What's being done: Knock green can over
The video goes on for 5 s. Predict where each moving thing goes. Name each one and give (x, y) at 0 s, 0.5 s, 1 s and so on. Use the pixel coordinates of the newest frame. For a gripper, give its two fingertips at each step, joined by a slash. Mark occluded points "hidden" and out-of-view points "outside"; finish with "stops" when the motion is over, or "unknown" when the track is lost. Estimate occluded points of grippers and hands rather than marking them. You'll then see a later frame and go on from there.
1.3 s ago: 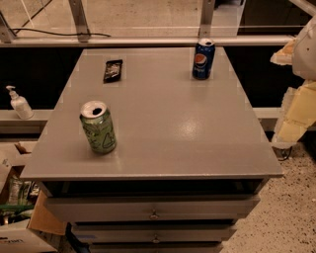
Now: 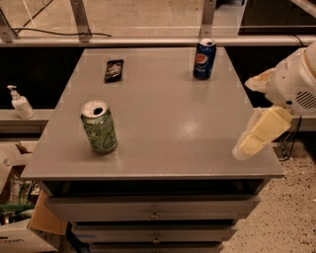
green soda can: (98, 127) (98, 127) (98, 127) (98, 127) (98, 127) (98, 127) (97, 126) (97, 126) (95, 125) (108, 123) (131, 114)
robot gripper: (238, 155)/(246, 84) (218, 157)/(229, 89) (198, 160)/(212, 94) (176, 162)/(194, 100) (147, 159)/(170, 102) (118, 154)/(145, 103) (93, 149)/(121, 105) (69, 144)/(97, 107) (60, 137)/(84, 110) (80, 132)/(94, 112) (107, 122)/(117, 105)

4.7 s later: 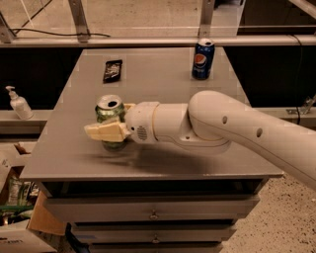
green soda can: (112, 123) (138, 110) (160, 98) (175, 95) (188, 93) (194, 98) (198, 106) (198, 111) (197, 116) (194, 123) (191, 127)
robot gripper: (86, 130)/(97, 113) (115, 118)/(124, 102) (140, 107)/(148, 91) (159, 107)/(164, 91) (175, 109)/(178, 91) (184, 115)/(186, 96) (189, 124)/(190, 104) (191, 129)/(191, 108) (191, 134)/(191, 113) (195, 142)/(188, 107) (200, 151)/(188, 95)

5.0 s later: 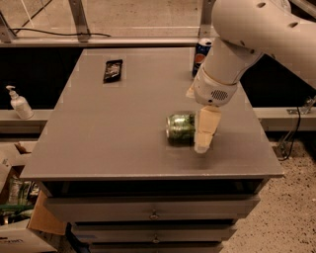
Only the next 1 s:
robot gripper: (200, 151)/(188, 95) (206, 156)/(200, 98) (215, 160)/(220, 102)

